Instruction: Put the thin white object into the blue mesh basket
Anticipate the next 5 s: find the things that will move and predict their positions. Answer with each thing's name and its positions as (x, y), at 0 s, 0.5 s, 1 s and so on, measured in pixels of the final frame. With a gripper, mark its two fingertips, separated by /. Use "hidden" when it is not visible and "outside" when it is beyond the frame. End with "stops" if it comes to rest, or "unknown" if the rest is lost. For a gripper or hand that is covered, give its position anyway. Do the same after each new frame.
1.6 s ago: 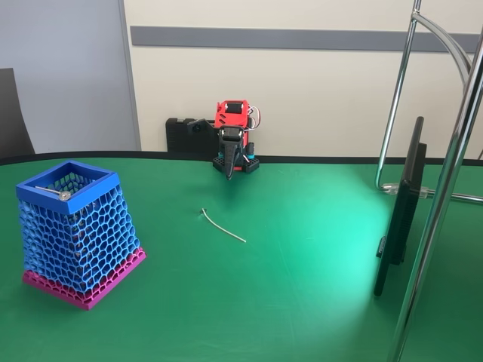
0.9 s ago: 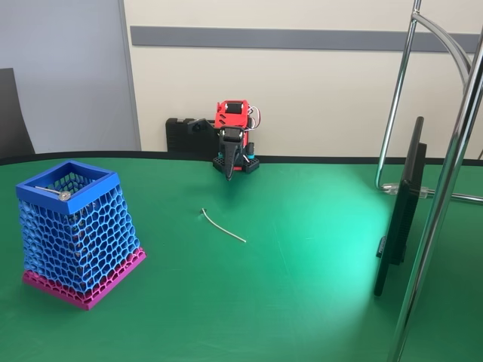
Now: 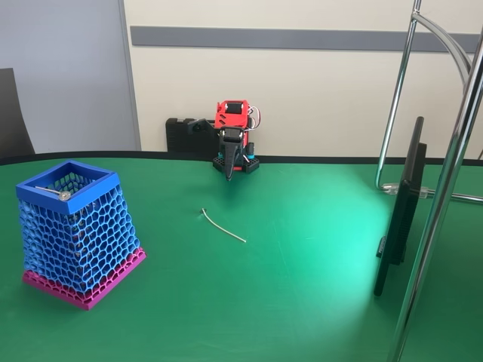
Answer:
gripper: (228, 182)/(228, 182) (228, 182)/(228, 182) (228, 178)/(228, 178) (221, 181)/(221, 181) (211, 188)/(211, 188) (207, 197)/(207, 197) (207, 205)/(201, 206) (206, 211)/(199, 213) (206, 215)/(199, 217) (206, 216)/(199, 218) (207, 215)/(203, 216)

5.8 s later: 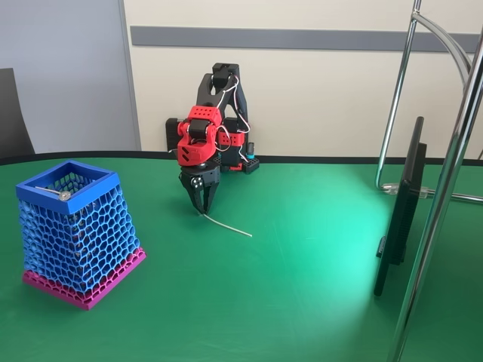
thin white tube: (223, 225) (219, 226) (215, 228) (211, 229) (198, 206) (166, 160) (113, 112) (65, 99) (48, 124) (68, 149) (77, 182)
gripper: (204, 215)/(203, 215) (203, 216)/(194, 218) (202, 216)/(200, 217) (202, 216)/(200, 217) (191, 203)/(190, 203) (157, 168)/(156, 167) (94, 117)/(94, 116) (45, 86)/(45, 85) (34, 92)/(34, 92) (58, 145)/(71, 145) (80, 148)/(97, 147)

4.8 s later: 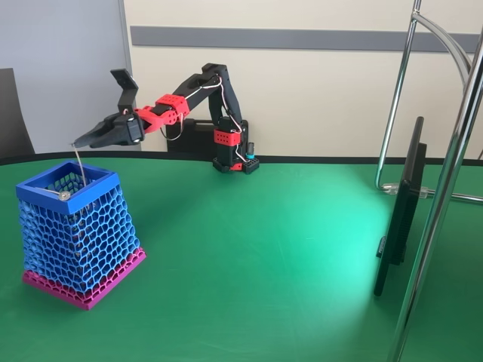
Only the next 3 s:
thin white tube: (80, 164) (74, 202) (72, 208) stops
gripper: (69, 146)/(85, 145) (110, 152)/(131, 149) (187, 160)/(200, 149) (225, 170)/(226, 167) (233, 179)/(233, 179) stops

